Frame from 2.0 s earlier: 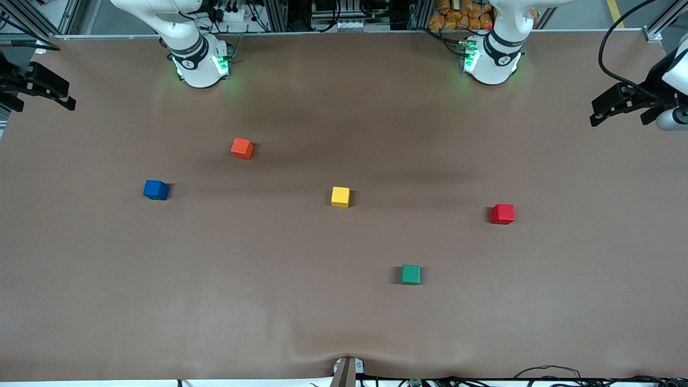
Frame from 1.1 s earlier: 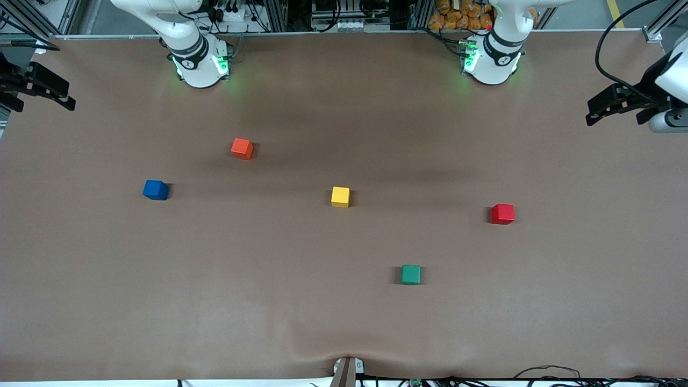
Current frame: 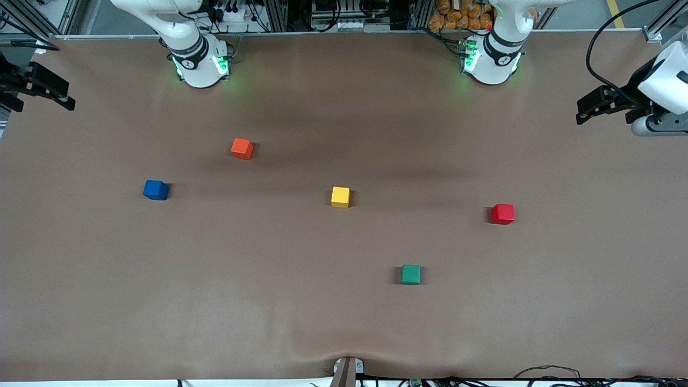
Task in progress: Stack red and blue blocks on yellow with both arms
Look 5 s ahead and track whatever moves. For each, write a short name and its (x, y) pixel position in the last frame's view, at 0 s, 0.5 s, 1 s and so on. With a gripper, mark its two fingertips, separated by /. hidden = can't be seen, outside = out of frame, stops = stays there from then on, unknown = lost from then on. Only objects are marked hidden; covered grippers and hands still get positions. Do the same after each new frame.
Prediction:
red block: (503, 214) (503, 214) (503, 214) (503, 214) (503, 214) (503, 214) (503, 214) (503, 214) (503, 214) (499, 211) (483, 199)
robot's left gripper: (580, 124)/(625, 123) (575, 125)/(620, 124) (565, 143)/(606, 141) (545, 167)/(583, 166) (527, 190)/(561, 189) (512, 203)/(543, 202) (500, 211)/(529, 211) (496, 213)/(521, 213) (494, 216)/(514, 216) (492, 215)/(508, 214) (477, 200)/(494, 198)

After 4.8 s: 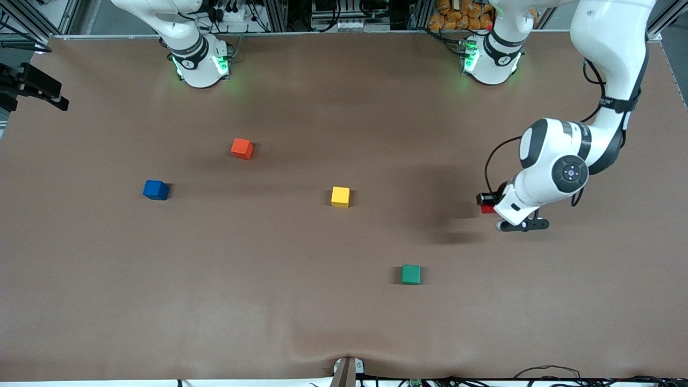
red block: (491, 204) (464, 188) hidden hidden hidden (347, 185) (342, 188) stops
robot's left gripper: (482, 206)/(499, 204) (454, 188)/(473, 187) (412, 176)/(431, 177) (369, 168)/(388, 170) (349, 176)/(368, 178) (337, 183)/(355, 186) (334, 188)/(351, 191) (333, 188)/(350, 191) stops

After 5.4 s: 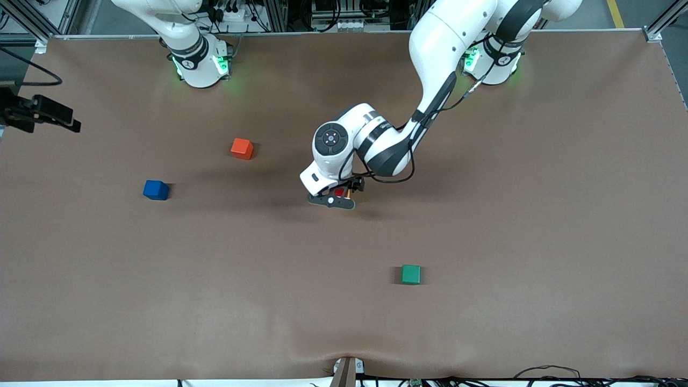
robot's left gripper: (324, 186)/(352, 190) (328, 173)/(358, 177) (365, 165)/(402, 165) (450, 169)/(491, 167) (553, 168)/(596, 161) (619, 133)/(668, 130) (610, 111)/(659, 108) (589, 121)/(635, 116) (589, 120)/(635, 114) (593, 110)/(641, 104) (587, 108)/(635, 104)
robot's right gripper: (35, 128)/(78, 128) (43, 138)/(84, 138) (63, 159)/(100, 161) (95, 185)/(126, 187) (116, 196)/(145, 198) (125, 193)/(151, 195) (134, 191)/(160, 192) (140, 190)/(162, 191) (145, 191)/(160, 191) (147, 186)/(162, 185) (143, 182)/(159, 179)

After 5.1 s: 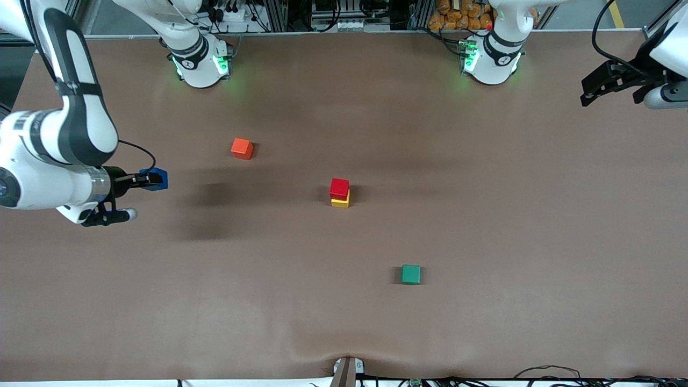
blue block: (154, 180) (188, 168) (231, 158) (297, 165) (321, 179) (324, 184) (329, 186) (335, 186) (338, 185) stops
robot's left gripper: (585, 107)/(633, 103) (577, 102)/(625, 100) (577, 102)/(625, 100) (576, 106)/(624, 105) (576, 109)/(624, 108) (575, 116)/(623, 115) (573, 117)/(621, 117) stops
robot's right gripper: (142, 181)/(159, 179) (159, 175)/(178, 173) (216, 152)/(238, 151) (288, 165)/(309, 166) (314, 178)/(334, 181) (312, 184)/(331, 188) (318, 186)/(336, 189) (322, 186)/(340, 189) (327, 184)/(345, 187) stops

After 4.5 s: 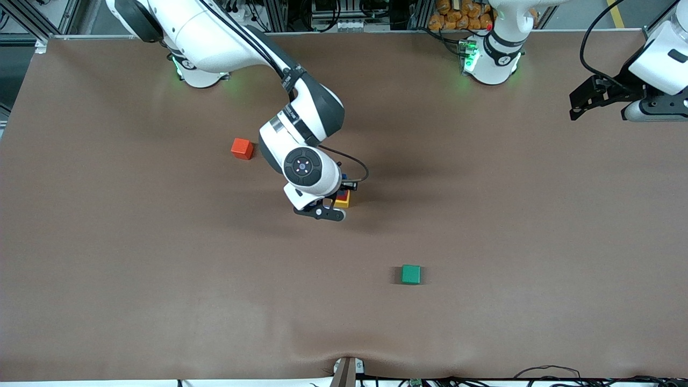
robot's left gripper: (574, 121)/(621, 120) (573, 122)/(620, 121) (573, 122)/(619, 120) (573, 123)/(619, 119) (575, 124)/(620, 119) (574, 124)/(619, 119) (573, 124)/(618, 120) (600, 120)/(646, 113) (620, 117)/(666, 111) (590, 117)/(638, 114) (597, 116)/(646, 113)
robot's right gripper: (327, 184)/(345, 186) (330, 183)/(347, 186) (330, 183)/(348, 185) (330, 183)/(348, 186) (330, 183)/(348, 186) (323, 182)/(353, 188) (309, 189)/(340, 196) (250, 175)/(284, 187) (150, 164)/(185, 178) (32, 156)/(77, 166) (44, 136)/(89, 144)

